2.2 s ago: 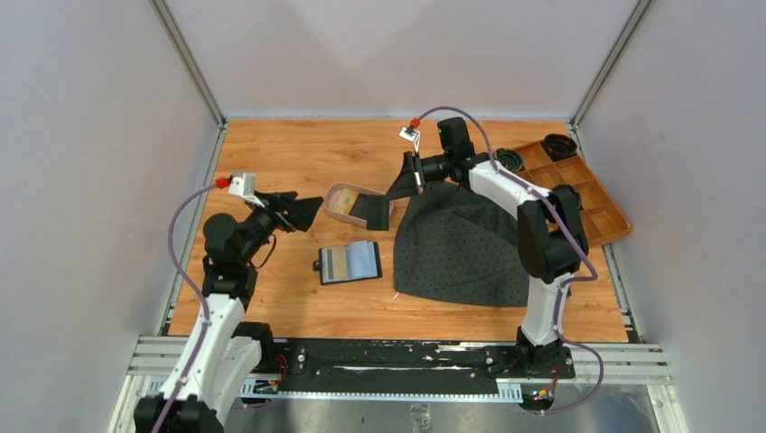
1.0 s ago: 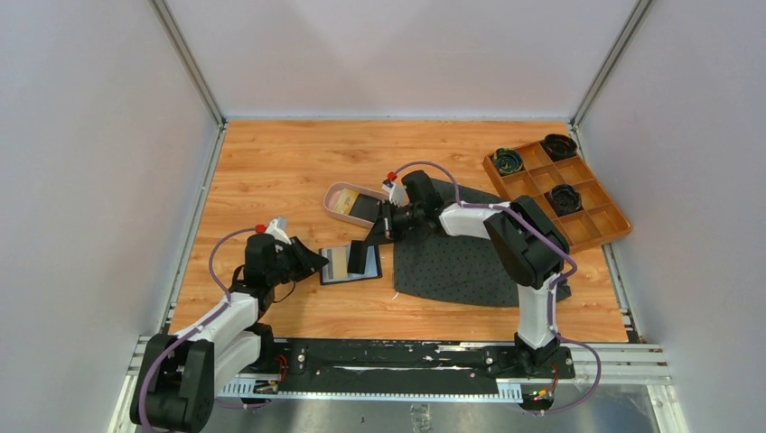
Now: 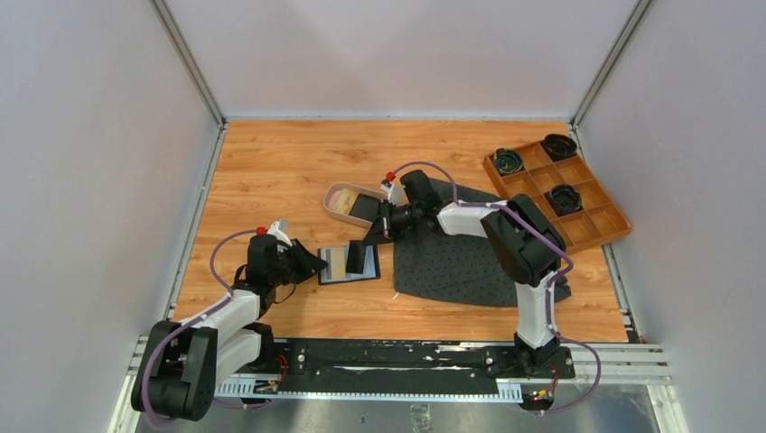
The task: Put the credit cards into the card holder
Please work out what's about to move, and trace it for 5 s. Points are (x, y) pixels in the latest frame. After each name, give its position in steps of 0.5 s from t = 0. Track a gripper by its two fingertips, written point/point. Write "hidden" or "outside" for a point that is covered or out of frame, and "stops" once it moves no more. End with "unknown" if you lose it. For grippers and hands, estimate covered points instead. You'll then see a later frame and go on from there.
plain dark credit card: (356, 256) (353, 257) (354, 259) (350, 262) (348, 264) (347, 266) (344, 266) stops
robot's left gripper: (324, 263)/(326, 262) (324, 263)/(327, 262) (324, 263)/(327, 262) (325, 264)/(327, 263) (325, 264)/(327, 263) (326, 265)/(329, 263) (325, 264)/(334, 259) (313, 253)/(335, 249) (312, 269)/(344, 271) stops
robot's right gripper: (363, 243)/(363, 243) (360, 244)/(360, 244) (363, 246)/(363, 246) (358, 250)/(359, 250) (358, 252)/(358, 252) (354, 253)/(354, 253) (347, 253)/(351, 253) stops

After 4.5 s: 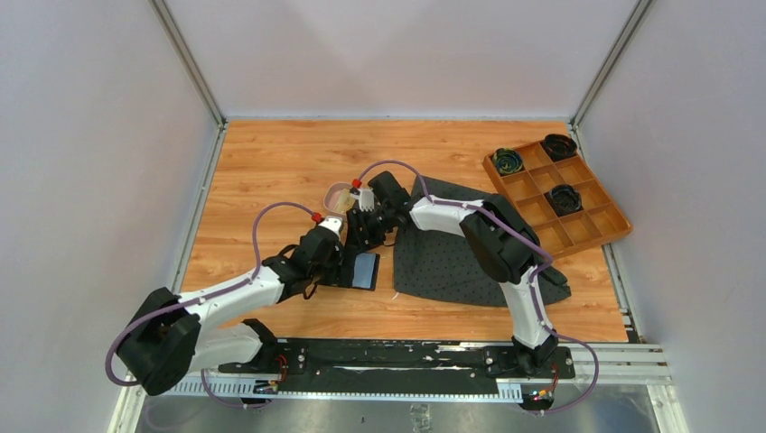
robot's left gripper: (321, 267)/(353, 273) (321, 264)/(349, 269) (324, 265)/(342, 268) (321, 264)/(344, 267) (315, 246)/(348, 250) (333, 190)/(362, 190) (312, 157)/(335, 145) (315, 150)/(339, 135) (319, 168)/(352, 168) (330, 166)/(363, 177) (331, 174)/(361, 180)
robot's right gripper: (343, 255)/(353, 254) (343, 256)/(353, 254) (343, 256)/(353, 254) (349, 248)/(357, 243) (378, 243)/(378, 230) (424, 234)/(429, 211) (447, 224)/(454, 203) (449, 223)/(457, 202) (450, 223)/(458, 200) (449, 228)/(457, 205) (449, 230)/(456, 207)

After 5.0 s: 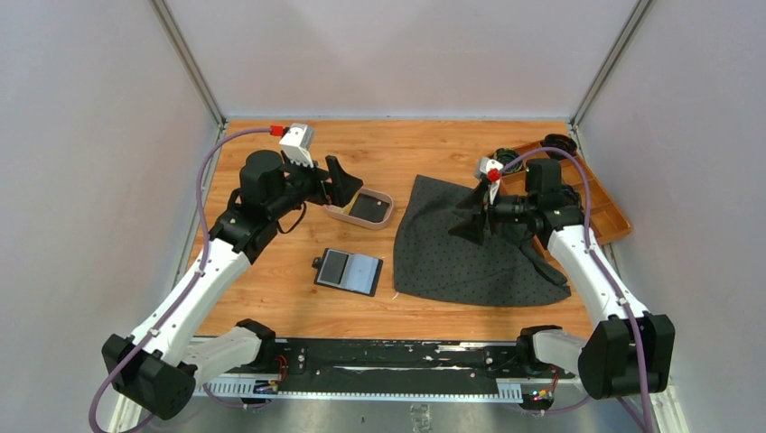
robot's left gripper: (331, 173)/(361, 180) (338, 186)/(367, 188) (330, 177)/(362, 181) (336, 166)/(368, 171) (345, 156)/(376, 163) (340, 170)/(370, 176) (341, 171)/(371, 177) (342, 175)/(372, 181) (343, 178)/(373, 183) stops

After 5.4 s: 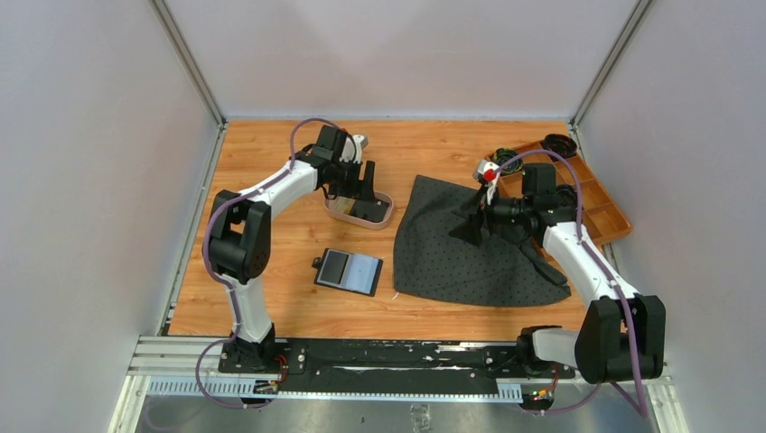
black credit card with small logo: (369, 208) (369, 208) (369, 208) (369, 208) (369, 208) (367, 210) (361, 209) (352, 206) (350, 201) (360, 214) (375, 241)
robot's left gripper: (352, 195)/(374, 199) (354, 194)/(378, 200) (355, 200)/(376, 207) (356, 202)/(376, 209) (357, 201)/(375, 208) (362, 203)/(371, 206) (361, 198)/(362, 198) (355, 192)/(355, 192) (354, 182)/(354, 182) (361, 191)/(361, 191) (368, 237)/(369, 237)
robot's right gripper: (450, 232)/(460, 208) (449, 232)/(460, 209) (449, 232)/(460, 209) (449, 232)/(460, 209) (449, 232)/(460, 209) (449, 232)/(460, 209) (449, 232)/(460, 209) (449, 232)/(460, 210) (449, 233)/(459, 210) (446, 235)/(456, 212) (431, 250)/(434, 224)

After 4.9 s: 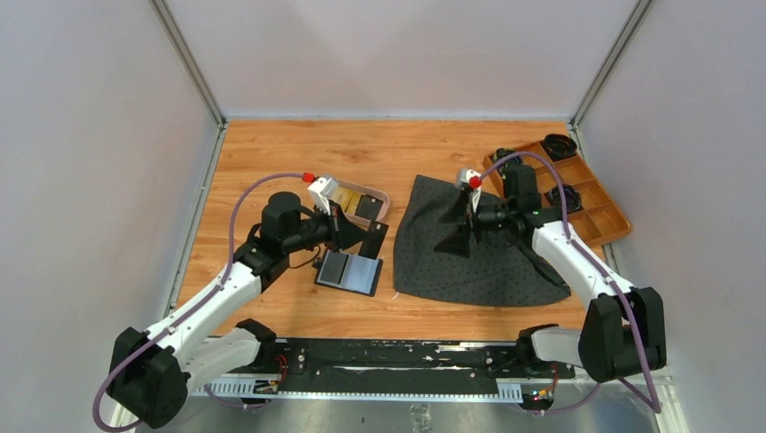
black credit card with small logo: (373, 239) (383, 258) (390, 268) (391, 267) (393, 269) (393, 270) (377, 269) (353, 242) (347, 258) (338, 262) (343, 265)
robot's left gripper: (368, 233)/(368, 233) (378, 252)/(378, 252) (388, 260)/(388, 260) (385, 258)/(390, 264) (374, 264)/(386, 280) (384, 276)/(384, 276) (370, 278)/(370, 278) (345, 248)/(345, 248) (342, 270)/(342, 270) stops
robot's right gripper: (434, 247)/(438, 222) (413, 269)/(412, 245) (402, 271)/(400, 259) (400, 268)/(400, 268) (402, 270)/(402, 270) (401, 271)/(401, 271) (409, 271)/(409, 250) (393, 281)/(392, 270) (387, 282)/(387, 270) (376, 280)/(377, 271) (378, 284)/(379, 275)

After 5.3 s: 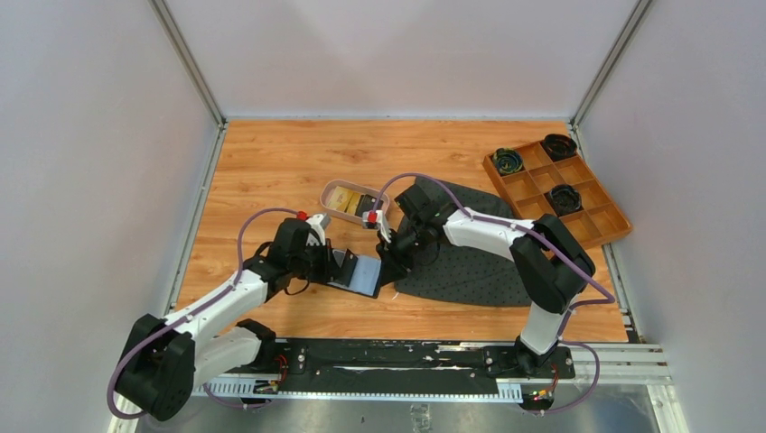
robot's right gripper: (380, 283)/(380, 275) (381, 281)/(383, 277) (377, 267)/(379, 264) (377, 259)/(378, 255) stops

